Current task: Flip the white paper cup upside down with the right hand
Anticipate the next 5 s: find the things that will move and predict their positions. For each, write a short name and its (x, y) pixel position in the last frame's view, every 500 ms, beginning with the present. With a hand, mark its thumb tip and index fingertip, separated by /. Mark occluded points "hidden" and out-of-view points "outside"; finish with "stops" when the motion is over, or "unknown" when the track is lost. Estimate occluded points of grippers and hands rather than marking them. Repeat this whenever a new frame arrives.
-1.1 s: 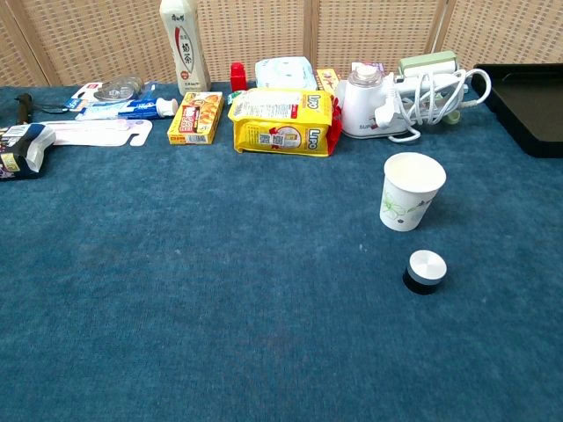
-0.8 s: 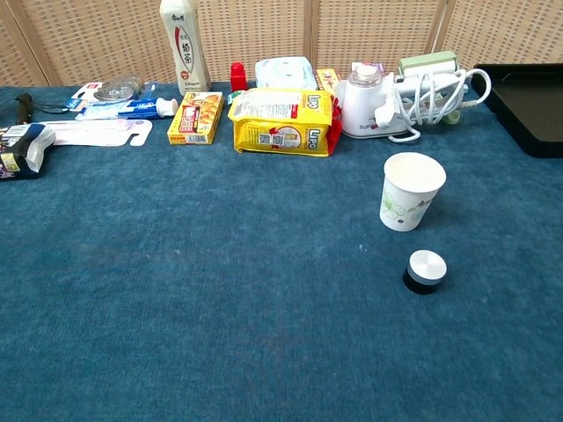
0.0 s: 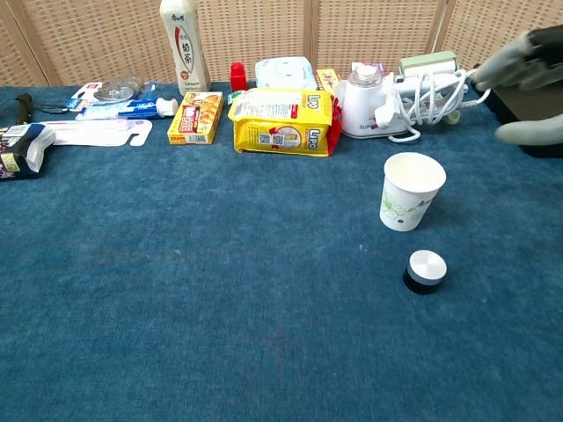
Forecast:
white paper cup: (411, 191) (411, 191) (411, 191) (411, 192) (414, 192) (403, 187) (382, 184) (406, 200) (415, 204) stops
silver five-fingered robot hand: (497, 133)/(472, 79) (402, 169)/(388, 116) (381, 193)/(370, 135) (392, 201)/(384, 155) (387, 196)/(391, 162) (375, 181)/(386, 152) (362, 164)/(372, 145) (386, 184)/(387, 161) (398, 196)/(394, 166) (386, 219)/(374, 180) (390, 225)/(376, 184)

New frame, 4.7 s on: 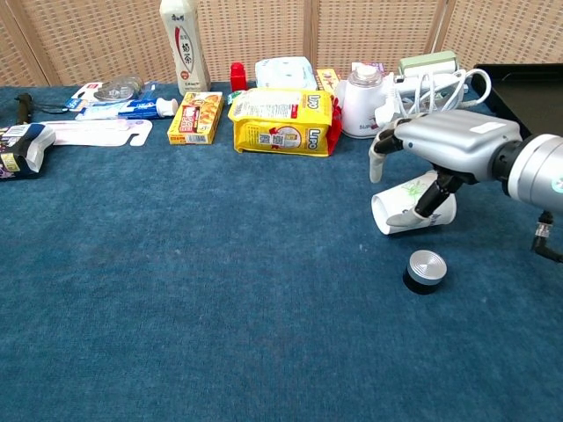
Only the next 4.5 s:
white paper cup: (415, 204) (419, 206) (423, 206) (424, 197) (414, 192) (397, 206) (398, 225) (416, 243) (434, 260) (441, 266)
silver five-fingered robot hand: (387, 222)/(375, 181) (391, 227)/(376, 187) (397, 229)/(382, 190) (397, 219)/(388, 182) (382, 195)/(380, 164) (367, 192)/(365, 164) (372, 207)/(365, 178) (401, 226)/(385, 191) (432, 214)/(405, 171) (465, 182)/(447, 143)

